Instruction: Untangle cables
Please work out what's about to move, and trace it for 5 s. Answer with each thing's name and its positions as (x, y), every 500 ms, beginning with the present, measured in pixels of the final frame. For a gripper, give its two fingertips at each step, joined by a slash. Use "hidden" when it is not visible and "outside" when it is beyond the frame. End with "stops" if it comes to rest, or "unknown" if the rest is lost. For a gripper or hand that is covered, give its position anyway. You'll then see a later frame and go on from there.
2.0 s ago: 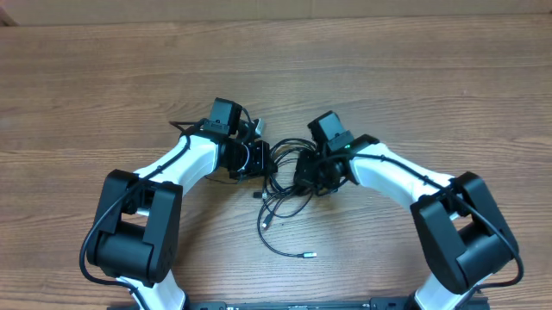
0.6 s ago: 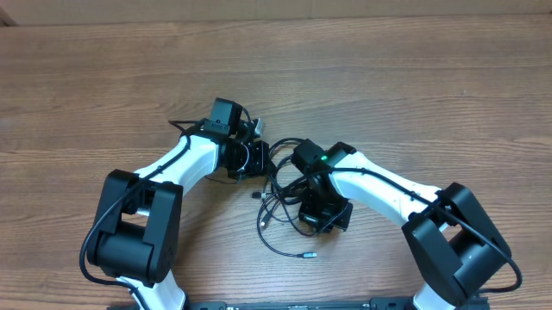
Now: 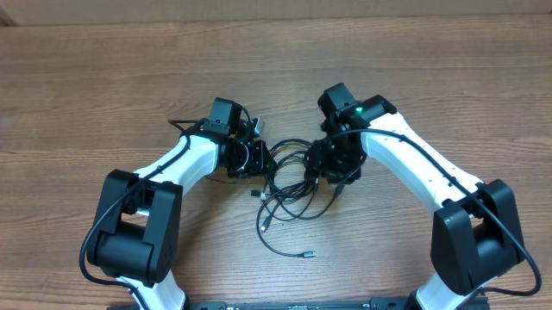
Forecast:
robot's right gripper: (307, 176)/(324, 179) (302, 173)/(311, 174) (304, 171)/(313, 172) (303, 170)/(311, 171) (307, 168)/(314, 169) (301, 174)/(309, 174) (305, 181)/(314, 181) (306, 176)/(317, 175) (312, 181)/(324, 181) (322, 184)/(322, 184) (305, 202)/(305, 202)

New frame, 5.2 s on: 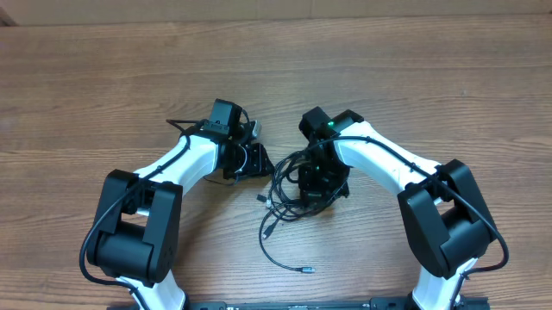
tangled black cables: (298, 193) (297, 195) (297, 195) (297, 195) (297, 195) (297, 195) (296, 194) (296, 192) (297, 183) (290, 172) (285, 166)
robot's left gripper: (262, 173)/(273, 170) (261, 173)/(272, 171) (258, 165)/(276, 163) (273, 188)/(291, 196) (271, 201)/(289, 212) (273, 202)/(292, 215) (272, 202)/(286, 212) (271, 213)/(271, 213) (292, 167)/(292, 167) (281, 133)/(281, 133) (275, 127)/(275, 127)
robot's right gripper: (310, 208)/(310, 208) (328, 224)/(329, 224) (330, 199)/(347, 202) (366, 158)/(403, 175) (371, 155)/(407, 174) (371, 154)/(407, 173) (371, 153)/(407, 172) (368, 154)/(404, 172) (348, 152)/(379, 170) (324, 150)/(350, 166) (293, 151)/(315, 158)

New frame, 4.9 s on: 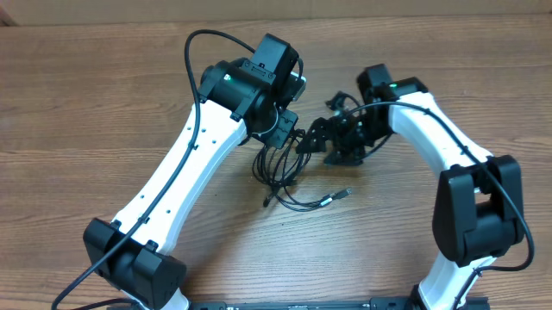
tangled black cables: (285, 171) (285, 148) (177, 133) (183, 177) (225, 179) (226, 179) (226, 178) (228, 179) (232, 180) stops
robot's left gripper: (274, 131)/(275, 131) (247, 87)/(248, 87) (166, 86)/(166, 86) (211, 102)/(211, 102) (278, 132)/(278, 132) (301, 152)/(301, 152) (316, 180)/(322, 183) (312, 180)/(333, 190) (285, 137)/(316, 147) (224, 140)/(255, 143) (187, 178)/(208, 177)
robot's right gripper: (299, 152)/(322, 161) (313, 151)/(329, 156) (331, 142)/(358, 154) (336, 150)/(364, 161) (357, 150)/(385, 163) (358, 150)/(387, 163) (361, 150)/(392, 163) stops

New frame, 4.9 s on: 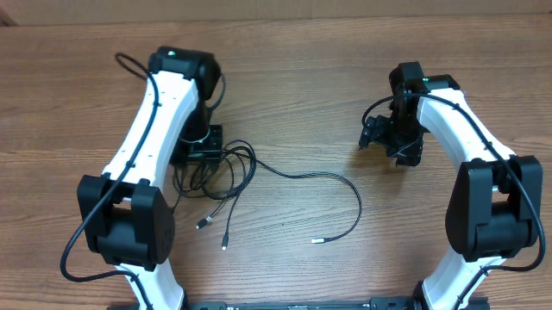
tangled black cables: (233, 180) (233, 180) (233, 180) (231, 177) (224, 167) (240, 162) (256, 158) (264, 156) (260, 157) (250, 160) (251, 162)
robot's left gripper: (189, 173)/(211, 172) (194, 179)/(209, 178) (196, 172)/(208, 171) (202, 172)/(203, 172) (208, 152)/(208, 152) (237, 135)/(237, 135) (243, 136)/(243, 136) (242, 140)/(243, 140) (242, 143)/(242, 143) stops
robot's right gripper: (362, 149)/(395, 162) (362, 149)/(395, 162) (362, 149)/(394, 162) (362, 149)/(394, 162) (335, 144)/(362, 153) (320, 133)/(339, 137) (300, 142)/(317, 140) (274, 137)/(294, 130) (271, 131)/(293, 127) (253, 134)/(279, 128) (251, 137)/(280, 133)

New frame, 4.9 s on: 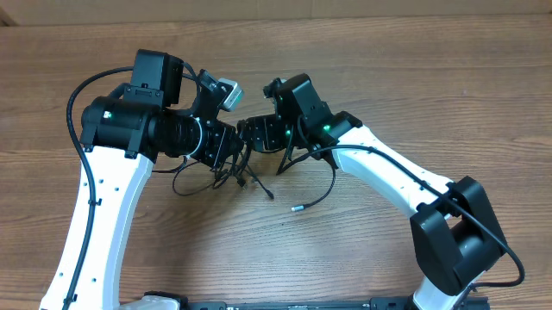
tangled black cables: (245, 162) (278, 160) (303, 152) (317, 146) stops
robot's left gripper: (242, 145)/(242, 146) (242, 145)/(242, 145) (201, 129)/(201, 129) (156, 137)/(169, 132) (203, 147)/(225, 145) (256, 163)/(275, 166) (240, 184)/(262, 182) (255, 188)/(274, 187) (240, 193)/(264, 192) stops
robot's right gripper: (247, 135)/(275, 129) (298, 145)/(329, 145) (358, 140)/(389, 149) (363, 141)/(394, 152) (359, 143)/(394, 156) (353, 156)/(377, 166) (339, 166)/(343, 168) (307, 160)/(322, 164) (316, 144)/(336, 148) (324, 141)/(340, 144) (317, 159)/(333, 162)

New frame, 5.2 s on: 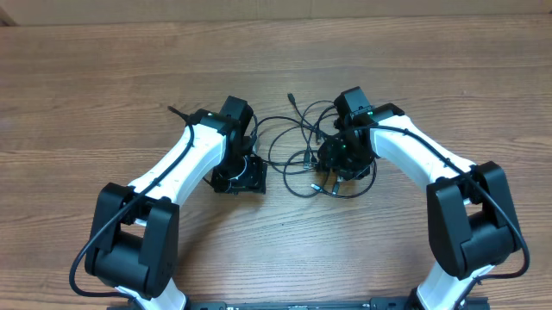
tangled black cables: (317, 146) (314, 147) (310, 149) (310, 149) (310, 149) (310, 148) (310, 148) (310, 148) (312, 147) (317, 145) (317, 164)
robot's right gripper: (319, 170)/(338, 174) (311, 177)/(326, 182) (305, 180)/(316, 183) (300, 164)/(317, 170) (305, 165)/(323, 170) (294, 150)/(311, 155) (299, 150)/(316, 155) (305, 160)/(305, 160) (305, 112)/(305, 112) (343, 70)/(343, 70) (407, 93)/(407, 93)

